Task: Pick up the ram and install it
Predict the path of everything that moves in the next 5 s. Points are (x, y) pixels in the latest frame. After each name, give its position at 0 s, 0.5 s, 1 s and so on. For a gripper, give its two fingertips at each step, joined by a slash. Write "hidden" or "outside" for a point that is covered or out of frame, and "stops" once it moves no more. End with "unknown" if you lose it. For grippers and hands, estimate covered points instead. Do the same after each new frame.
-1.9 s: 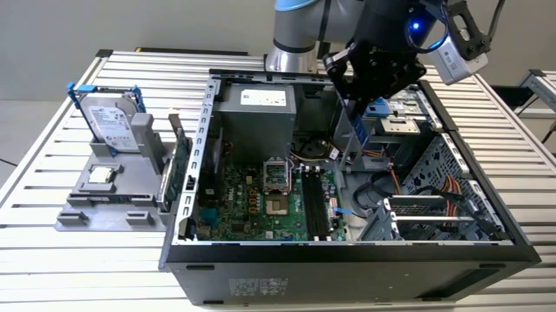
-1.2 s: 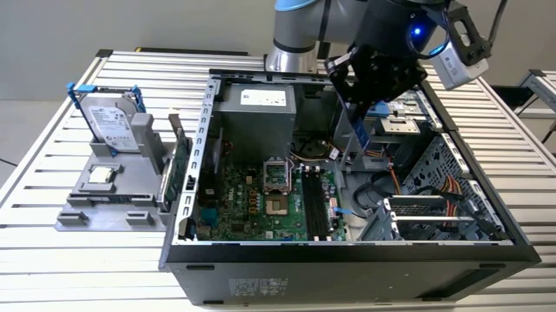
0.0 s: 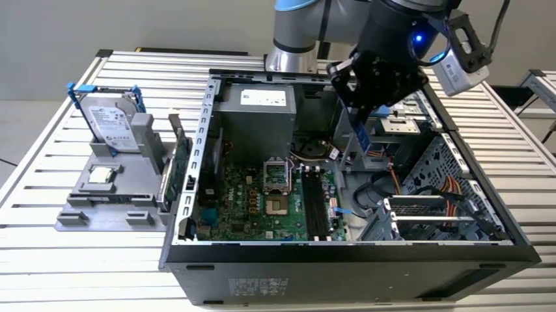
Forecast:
RAM stick: (356, 128) (356, 129) (356, 130) (356, 132) (355, 133) (355, 134) (355, 135) (354, 136) (353, 138) stops
gripper: (356, 123)/(356, 123) (356, 124)/(356, 124) (356, 126)/(356, 126) (356, 127)/(356, 127) (356, 128)/(356, 128) (355, 129)/(355, 129) (355, 131)/(355, 131) (355, 132)/(355, 132) stops

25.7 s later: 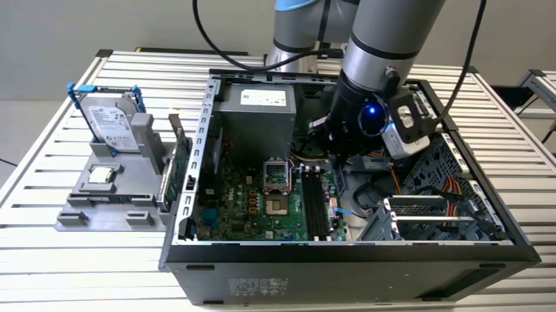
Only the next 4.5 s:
RAM stick: (336, 171) (336, 172) (336, 174) (335, 176) (335, 178) (334, 179) (333, 183) (333, 185) (331, 192) (331, 195)
gripper: (337, 165)/(337, 165) (337, 166)/(337, 166) (337, 168)/(337, 168) (336, 170)/(336, 170) (335, 172)/(335, 172) (335, 174)/(335, 174) (334, 176)/(334, 176) (334, 179)/(334, 179) (333, 184)/(333, 184) (333, 186)/(333, 186)

